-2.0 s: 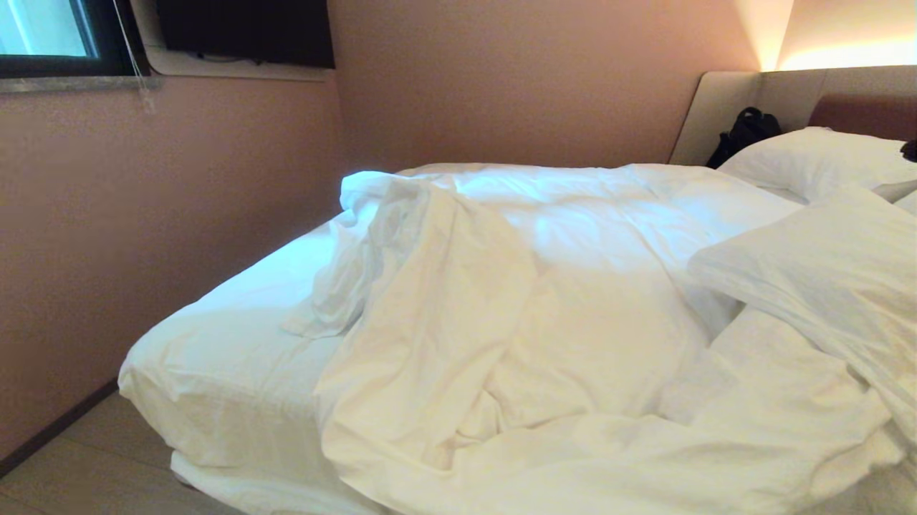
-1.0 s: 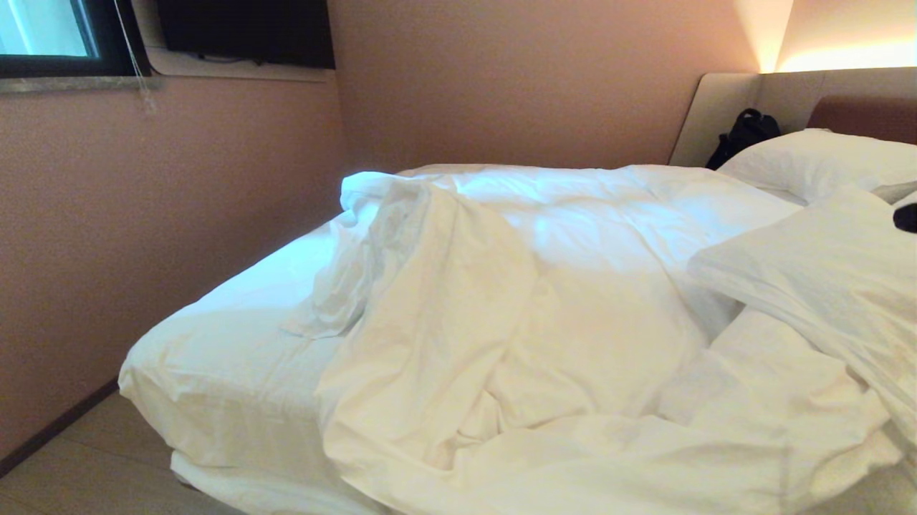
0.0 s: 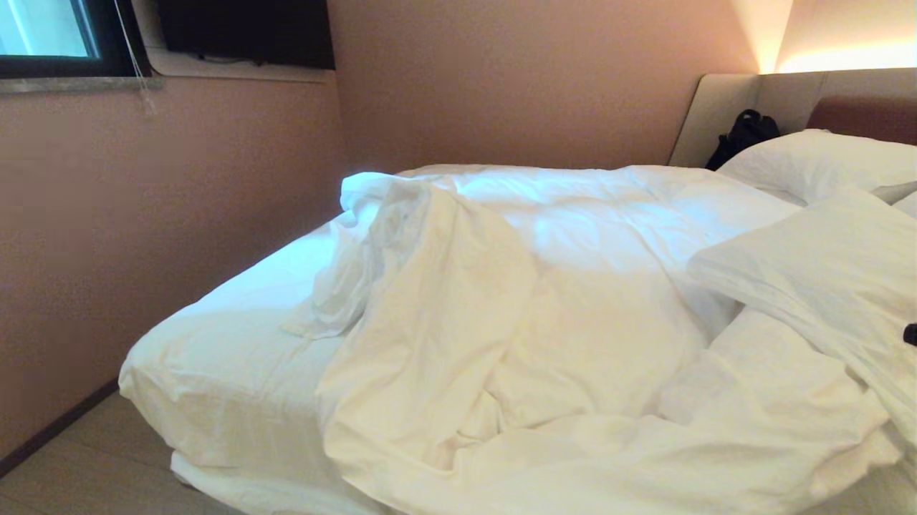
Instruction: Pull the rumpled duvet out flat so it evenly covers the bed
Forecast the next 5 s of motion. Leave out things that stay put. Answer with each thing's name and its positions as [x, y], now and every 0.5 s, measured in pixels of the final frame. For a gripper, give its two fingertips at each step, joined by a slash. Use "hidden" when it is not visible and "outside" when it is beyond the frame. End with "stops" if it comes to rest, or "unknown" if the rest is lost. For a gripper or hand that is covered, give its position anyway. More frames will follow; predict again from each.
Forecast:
robot's right gripper: [892, 326]/[892, 326] [890, 338]/[890, 337] [903, 368]/[903, 368] [837, 487]/[837, 486] outside [884, 509]/[884, 509] outside outside outside outside outside

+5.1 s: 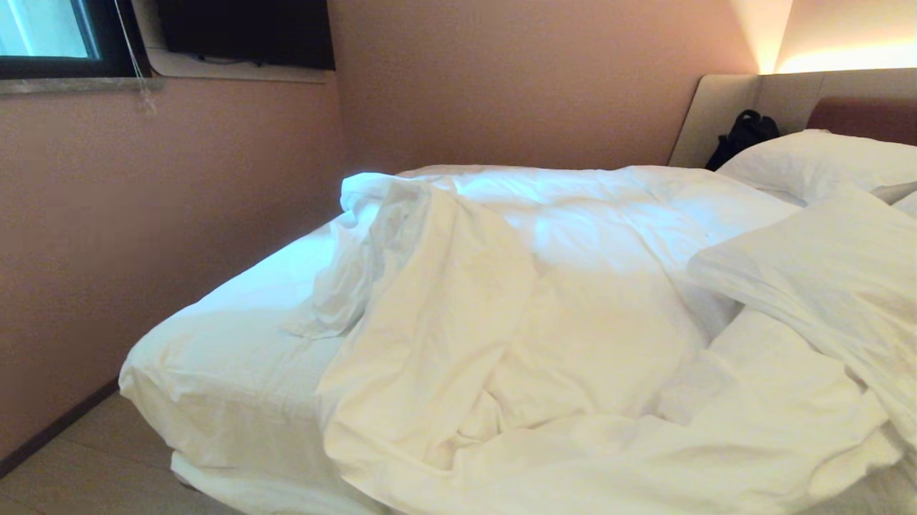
white duvet: [616, 338] [616, 338] [616, 336] [611, 311] [609, 305] [584, 304] [551, 302] [529, 302] [516, 302] stops

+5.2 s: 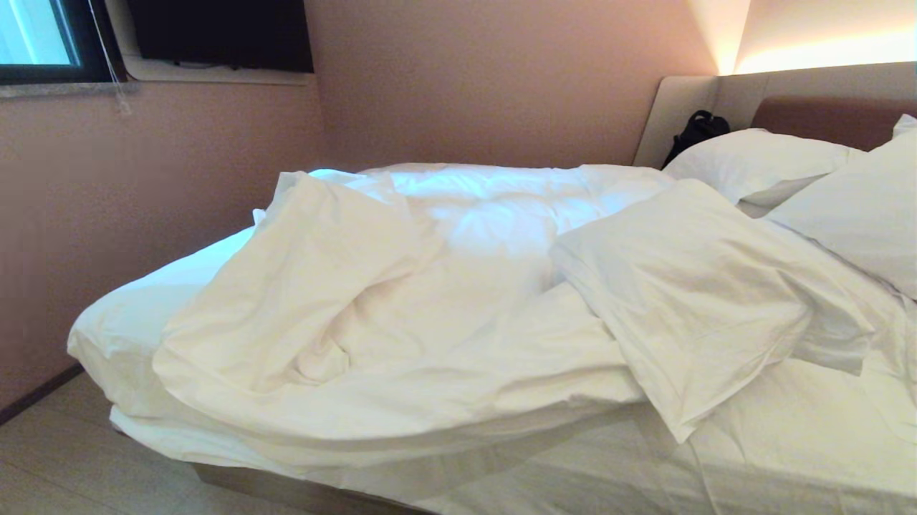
robot's right gripper: outside outside [847, 356]/[847, 356] [865, 321]/[866, 321] [840, 325]/[852, 327] [837, 325]/[884, 334] [829, 323]/[884, 332] [807, 320]/[858, 328] [782, 324]/[828, 334] [776, 328]/[821, 340] [792, 328]/[812, 334]

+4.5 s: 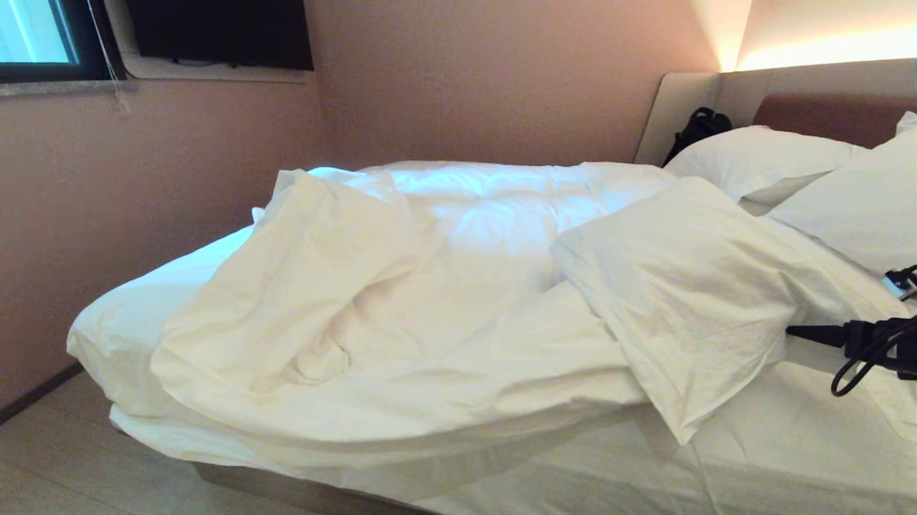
white duvet: [510, 302] [510, 302] [511, 302] [516, 305] [523, 310] [537, 323] [549, 337] [556, 345] [559, 349] stops
robot's right gripper: [776, 328]/[821, 340] [794, 327]/[812, 333] [814, 312]/[814, 312] [837, 297]/[838, 298] [865, 316]/[866, 317] [915, 361]/[916, 362] outside outside outside outside outside

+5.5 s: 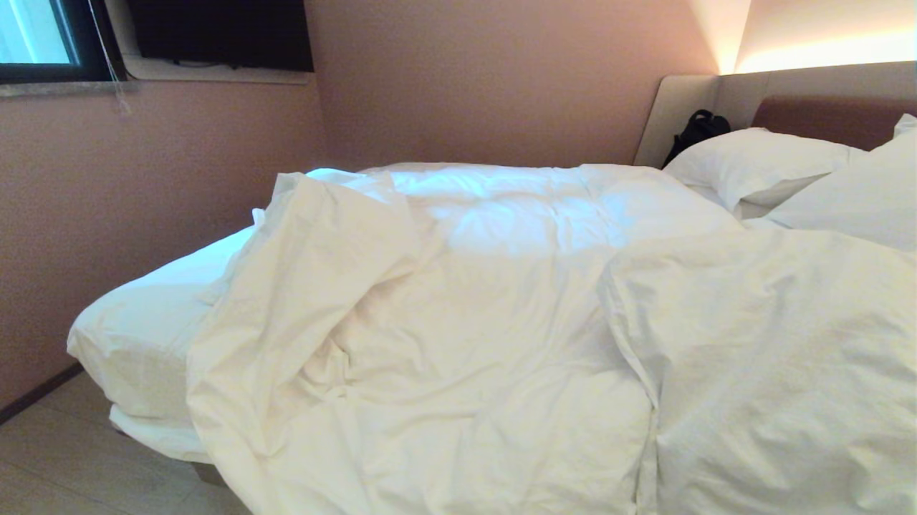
robot's right gripper: outside outside outside outside outside outside outside [908, 452]/outside [872, 500]/[872, 500] outside [806, 513]/[806, 513]

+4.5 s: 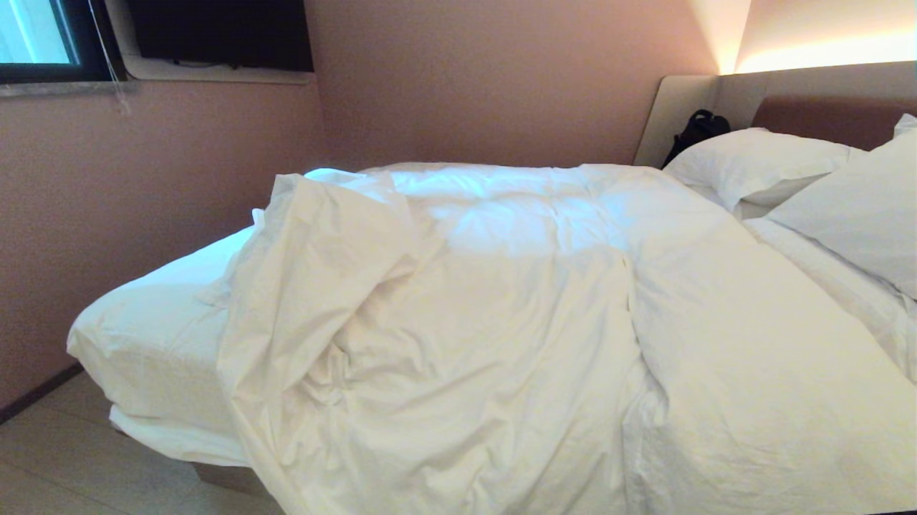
robot's right gripper: outside [804, 510]/[805, 510] [846, 465]/[847, 465] [901, 437]/[902, 437] [914, 472]/[914, 472] outside outside outside outside outside outside

